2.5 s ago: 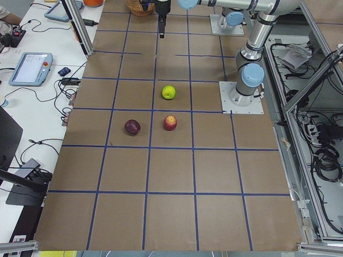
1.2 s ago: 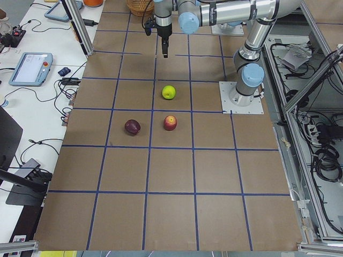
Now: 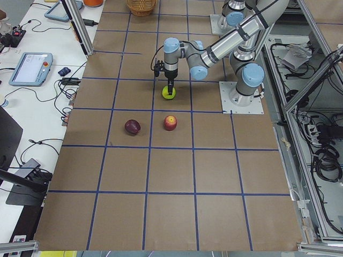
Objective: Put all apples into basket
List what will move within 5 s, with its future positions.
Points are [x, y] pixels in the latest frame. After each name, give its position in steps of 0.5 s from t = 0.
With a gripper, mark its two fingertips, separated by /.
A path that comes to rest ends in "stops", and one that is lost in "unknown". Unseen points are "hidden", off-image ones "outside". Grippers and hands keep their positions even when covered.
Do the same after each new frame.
green apple: [169, 92] [167, 90] [165, 86] [161, 65] [156, 54] [155, 52] [153, 51] [153, 50] hidden hidden [153, 50]
robot's left gripper: [170, 95]/[171, 85] [169, 96]/[169, 88] [165, 89]/[165, 81] [163, 68]/[160, 61] [157, 54]/[153, 47] [155, 53]/[151, 45] [153, 48]/[148, 38] [155, 54]/[152, 44] [161, 79]/[161, 68] [167, 107]/[168, 96] [169, 123]/[172, 112]
robot's right gripper: outside outside outside outside outside outside outside [163, 10]/[164, 3] [158, 28]/[157, 21] [155, 39]/[153, 33] [153, 46]/[150, 40]

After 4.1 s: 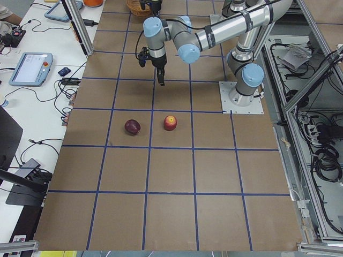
green apple: hidden hidden [153, 50] [153, 50] [153, 50] [152, 48] [148, 26] [144, 3] hidden hidden hidden
red-yellow apple: [170, 123] [170, 123] [170, 123] [170, 122] [169, 120] [165, 105] [162, 85] [159, 65] [156, 58] [153, 52] [153, 52]
robot's left gripper: [163, 84]/[163, 73] [167, 112]/[169, 100] [169, 124]/[172, 113] [168, 127]/[171, 117] [167, 125]/[169, 116] [163, 109]/[165, 101] [163, 91]/[162, 83] [160, 68]/[156, 61] [158, 55]/[153, 48] [157, 54]/[152, 48] [155, 55]/[149, 46]
robot's right gripper: [157, 31]/[156, 24] [155, 41]/[152, 35] [153, 46]/[150, 40] [153, 48]/[149, 42] [153, 50]/[150, 45] [154, 52]/[152, 48] [151, 36]/[150, 32] [143, 3]/outside outside outside outside

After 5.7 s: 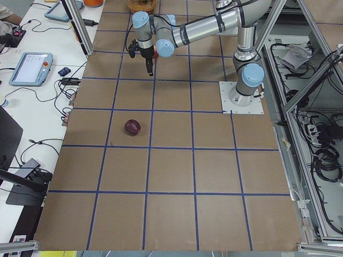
red-yellow apple: [153, 52] [153, 52] [153, 52] [153, 52] [153, 52] [153, 52] [153, 52] hidden [136, 7] hidden hidden
dark red apple: [132, 127] [132, 127] [132, 127] [132, 127] [133, 125] [138, 115] [143, 101] [149, 78] [154, 52] [158, 49] [157, 50]
robot's left gripper: [152, 77]/[152, 67] [151, 103]/[154, 91] [138, 121]/[145, 110] [128, 130]/[136, 120] [128, 133]/[136, 122] [130, 126]/[137, 116] [142, 106]/[145, 97] [149, 83]/[148, 74] [156, 57]/[152, 49] [161, 55]/[157, 48] [160, 54]/[155, 47]
robot's right gripper: outside [141, 12]/[144, 6] [145, 29]/[149, 23] [147, 46]/[152, 39] [150, 51]/[155, 44] [151, 56]/[156, 49] [151, 57]/[156, 51] [142, 42]/[147, 38] [134, 10]/[138, 5] outside [140, 1]/outside

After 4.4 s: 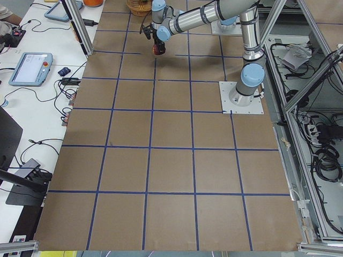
robot's left gripper: [161, 54]/[156, 47] [161, 54]/[155, 48] [159, 52]/[154, 44] [160, 48]/[158, 39] [167, 43]/[167, 33] [168, 40]/[169, 29] [168, 38]/[170, 28] stops
robot's right gripper: outside outside [142, 3]/outside [145, 5]/outside [144, 1]/outside outside [141, 17]/[139, 11] [148, 35]/[143, 30] [152, 44]/[148, 39] [157, 49]/[153, 44] [158, 50]/[154, 45]

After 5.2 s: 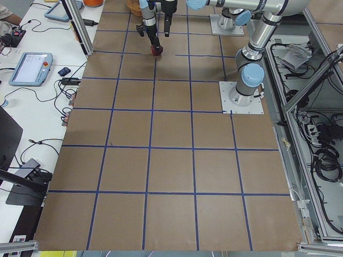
dark red apple: [156, 50] [151, 41] [146, 32] [144, 22] [143, 12] [142, 3] stops
robot's right gripper: [158, 51]/[154, 46] [157, 52]/[153, 47] [148, 40]/[146, 35] [137, 8]/[137, 3] [139, 1]/outside [140, 6]/[141, 0] [141, 7]/[142, 0] outside outside outside outside

